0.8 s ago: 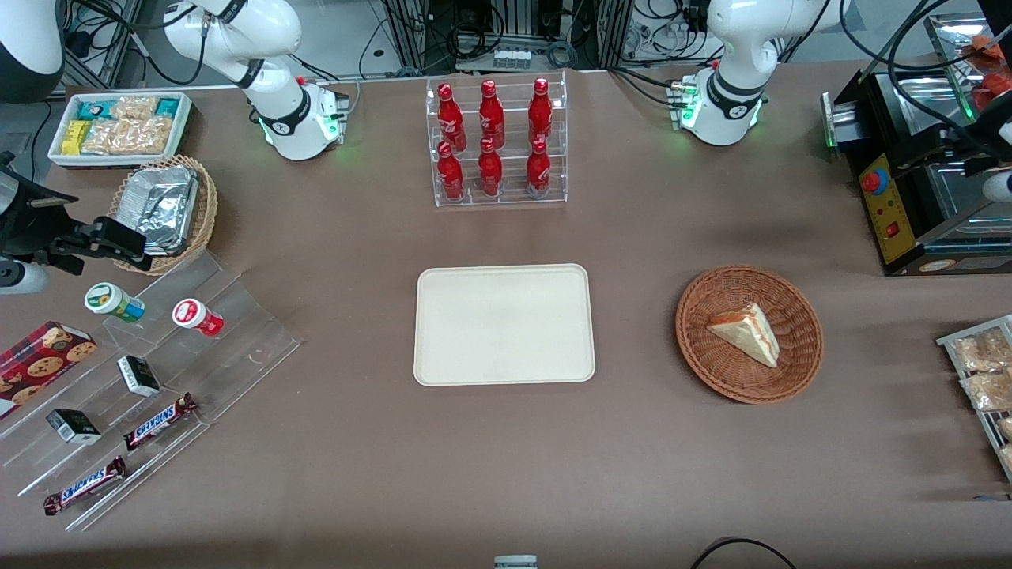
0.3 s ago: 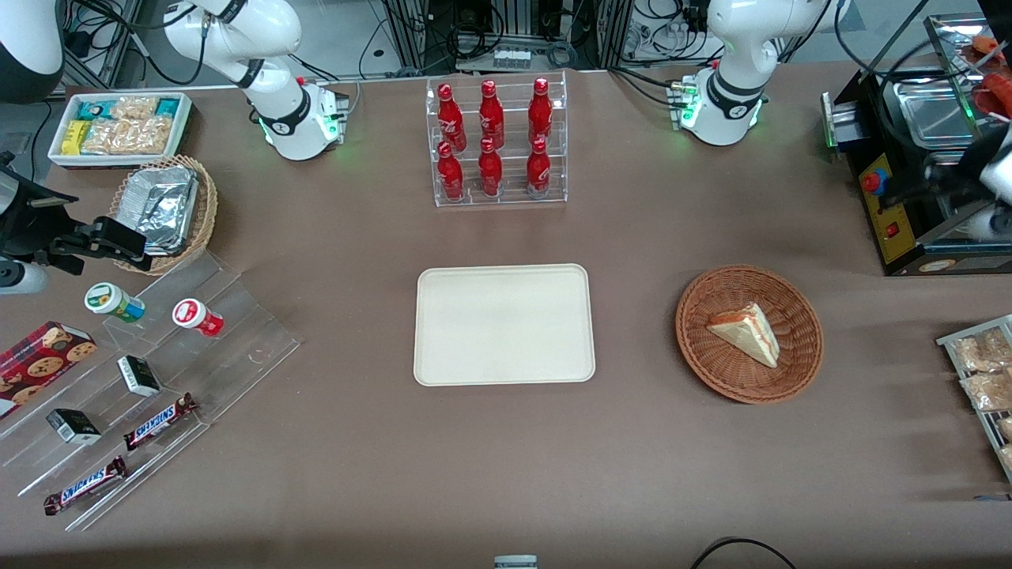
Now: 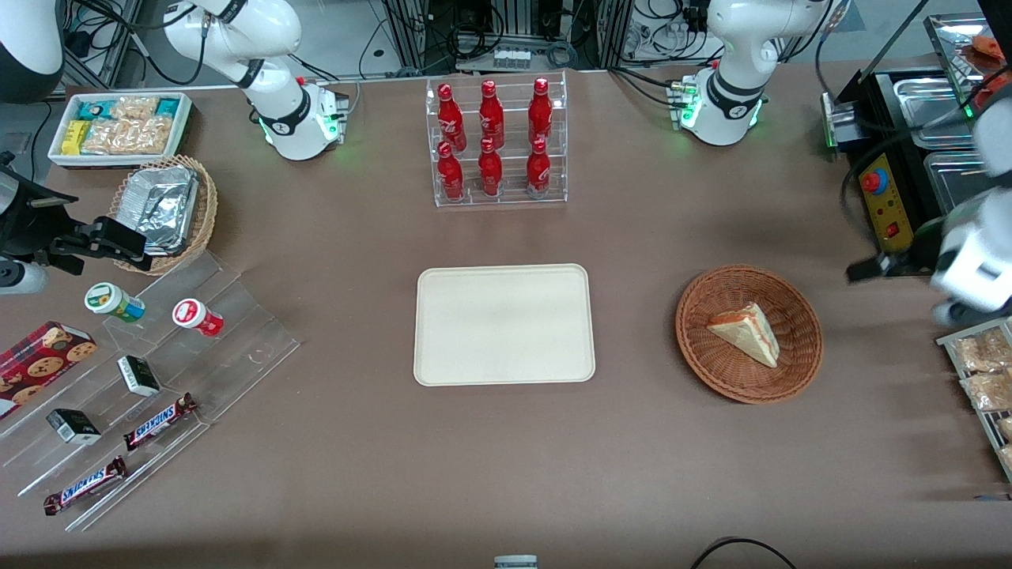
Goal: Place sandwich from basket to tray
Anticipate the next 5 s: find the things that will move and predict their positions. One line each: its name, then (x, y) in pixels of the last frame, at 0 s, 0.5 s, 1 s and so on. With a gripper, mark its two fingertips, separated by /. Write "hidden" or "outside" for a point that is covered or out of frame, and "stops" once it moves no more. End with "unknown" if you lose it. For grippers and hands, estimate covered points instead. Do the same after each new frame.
triangular sandwich: (748, 332) (748, 332) (748, 332) (748, 332) (749, 331) (724, 305) (641, 285) (548, 302) (499, 317) stops
gripper: (852, 274)/(906, 261) (777, 328)/(807, 297) (757, 331)/(774, 295) (741, 333)/(757, 297) (745, 329)/(752, 312) (753, 288)/(757, 282) (628, 250)/(636, 247) (519, 269)/(526, 267) (495, 292)/(502, 291) (482, 299)/(505, 296) (506, 291)/(554, 278)

